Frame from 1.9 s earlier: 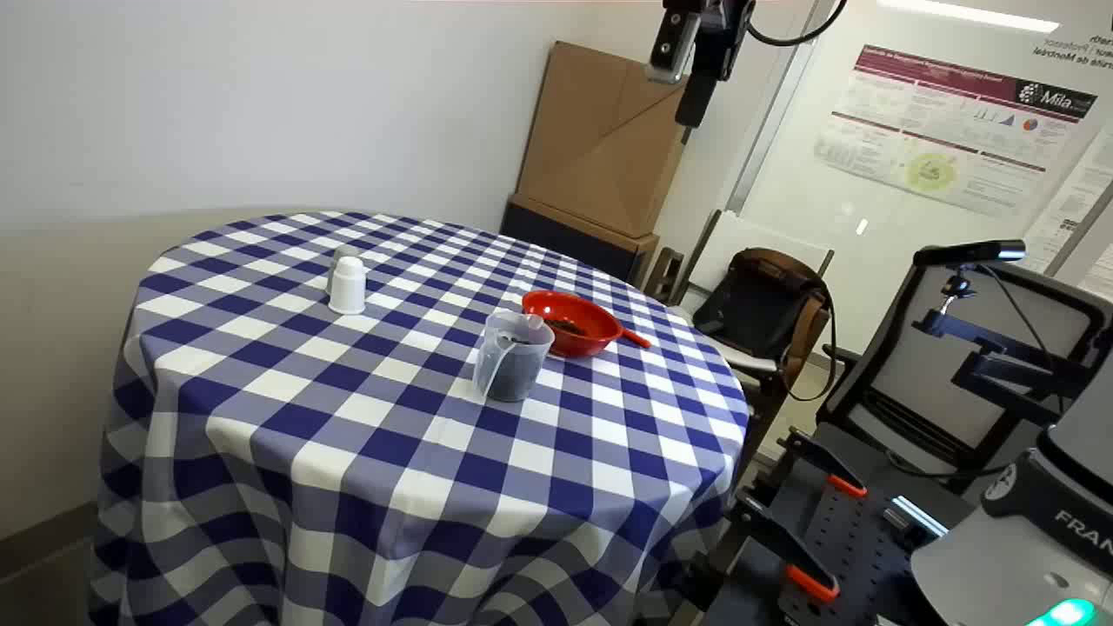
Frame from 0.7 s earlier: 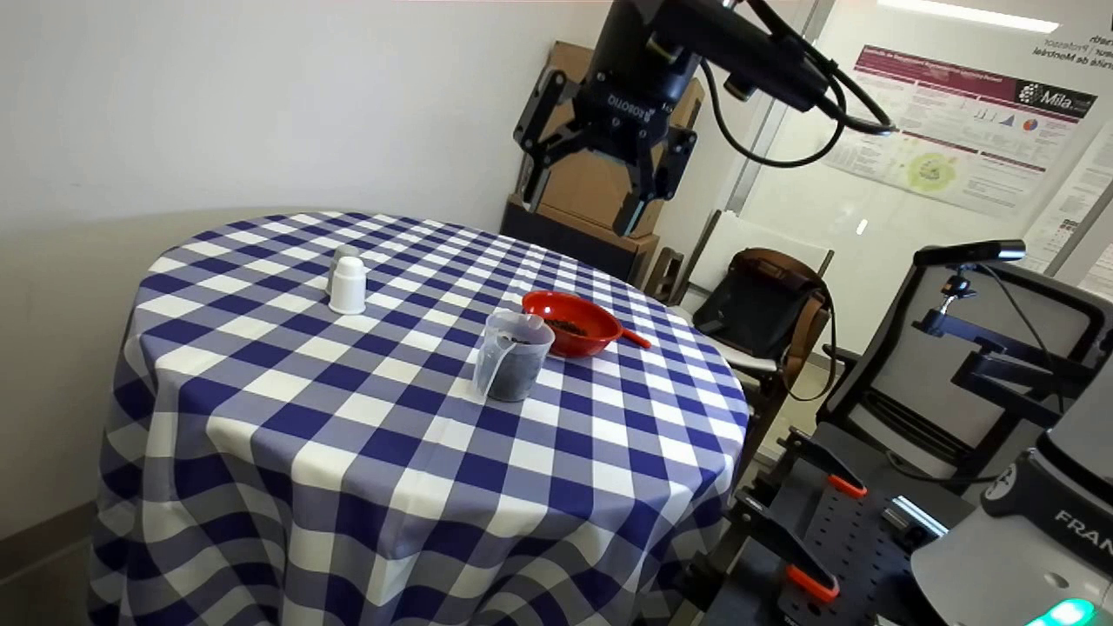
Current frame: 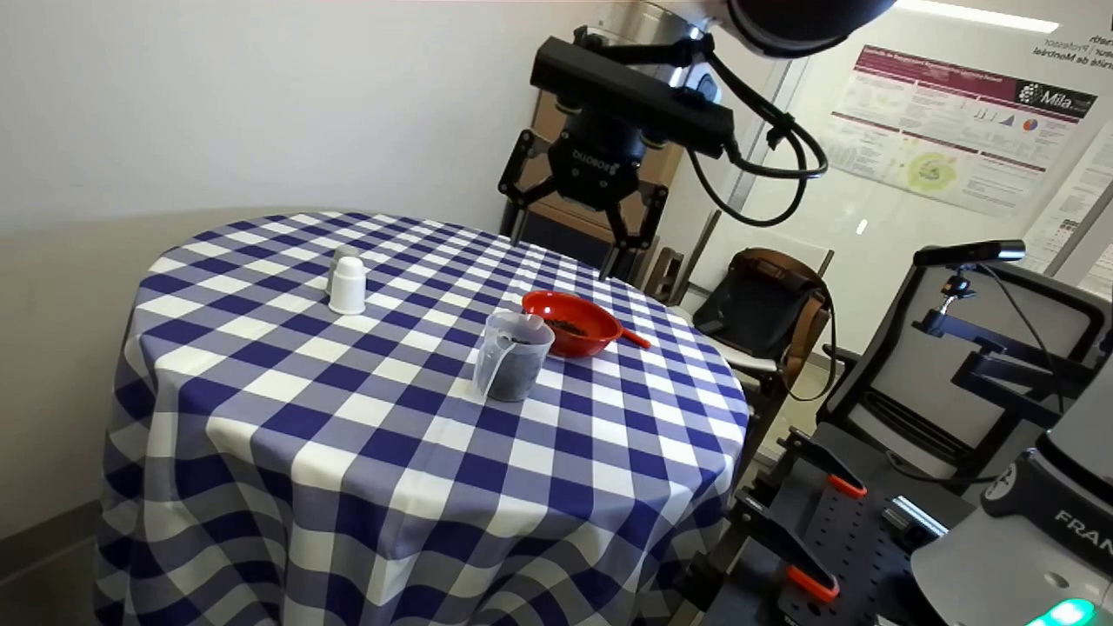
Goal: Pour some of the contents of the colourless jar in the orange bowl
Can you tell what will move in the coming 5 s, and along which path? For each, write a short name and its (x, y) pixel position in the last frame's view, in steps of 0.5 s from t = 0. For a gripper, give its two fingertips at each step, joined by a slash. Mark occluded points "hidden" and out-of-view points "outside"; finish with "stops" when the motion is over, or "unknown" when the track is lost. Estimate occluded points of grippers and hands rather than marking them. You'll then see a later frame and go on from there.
clear plastic measuring jug: (511, 356) (511, 356) (511, 356) (511, 356) (511, 356) (510, 344) (510, 332) (526, 275) (546, 210) (623, 185) (665, 163)
gripper: (595, 276)/(515, 243) (552, 304)/(481, 261) (542, 339)/(475, 298) (528, 355)/(463, 316) (495, 366)/(461, 347) (480, 369)/(460, 358) (498, 352)/(475, 345) (559, 275)/(538, 272) (581, 222)/(566, 220) (668, 190)/(663, 190) (717, 157)/(718, 159)

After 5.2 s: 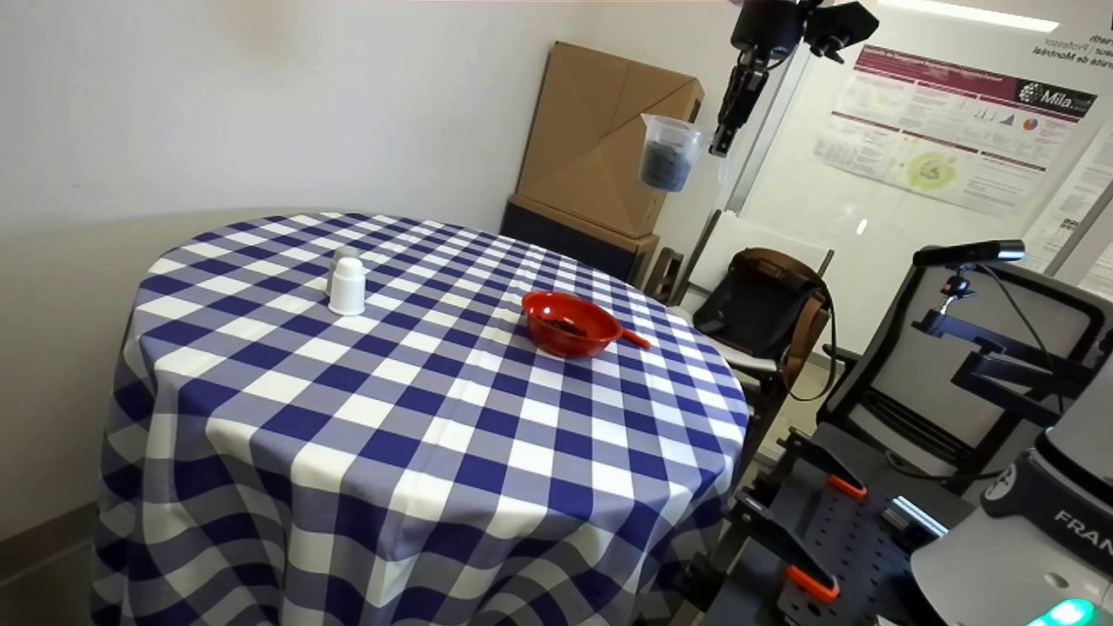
clear plastic measuring jug: (671, 155) (663, 162) (671, 189) (674, 208) (665, 217) (650, 224) (641, 230) (632, 234) (623, 236) stops
gripper: (715, 155)/(718, 157) (707, 164)/(710, 164) (713, 183)/(722, 183) (717, 199)/(728, 199) (698, 187)/(708, 189) (678, 193)/(688, 196) (666, 196)/(675, 199) (649, 196)/(659, 200) (636, 196)/(646, 201) stops

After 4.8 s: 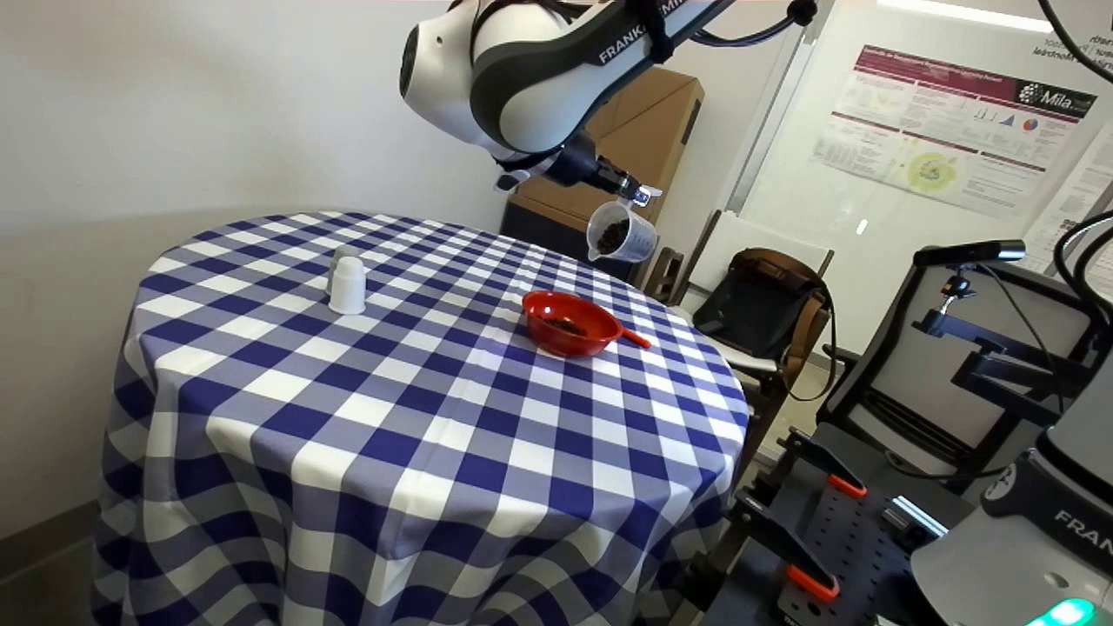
clear plastic measuring jug: (623, 231) (624, 228) (626, 224) (627, 231) (628, 238) (606, 215) (584, 191) (556, 174) (500, 184) (493, 224) (510, 288)
gripper: (634, 193)/(644, 198) (635, 189)/(646, 193) (636, 184)/(646, 189) (634, 190)/(644, 196) (641, 199)/(650, 205) (646, 212)/(653, 217) (627, 186)/(633, 190) (604, 150)/(608, 155) (543, 182)/(542, 184) (541, 217)/(538, 220) (561, 284)/(559, 289)

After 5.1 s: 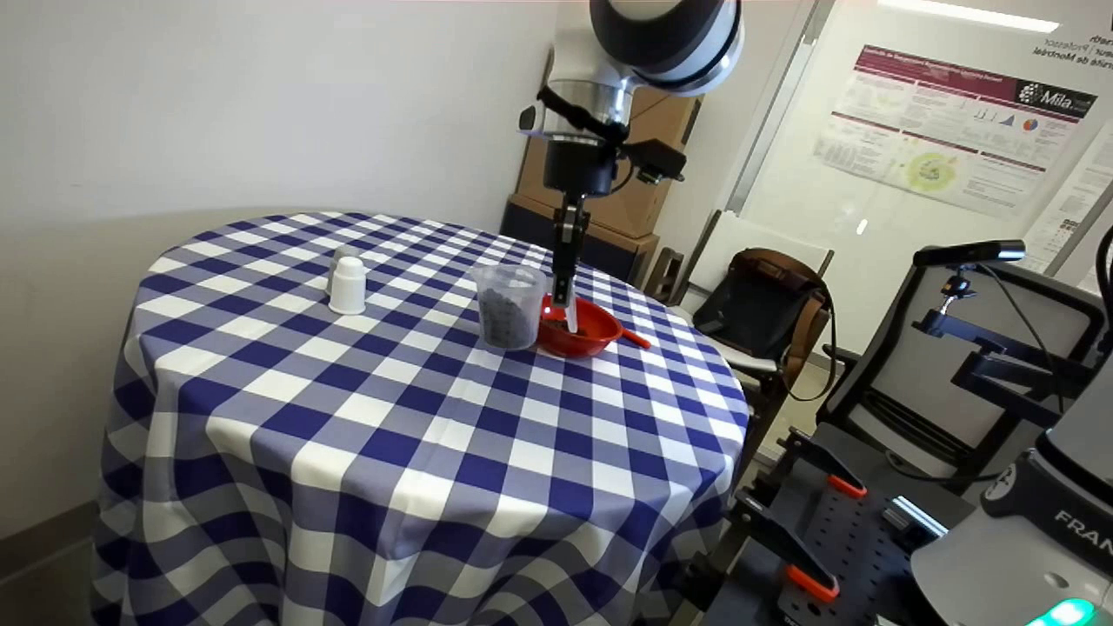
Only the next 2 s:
clear plastic measuring jug: (513, 306) (507, 342) (508, 344) stops
gripper: (560, 300)/(558, 306) (554, 343)/(554, 351) (547, 336)/(549, 354) (585, 267)/(592, 279) (678, 202)/(682, 206)

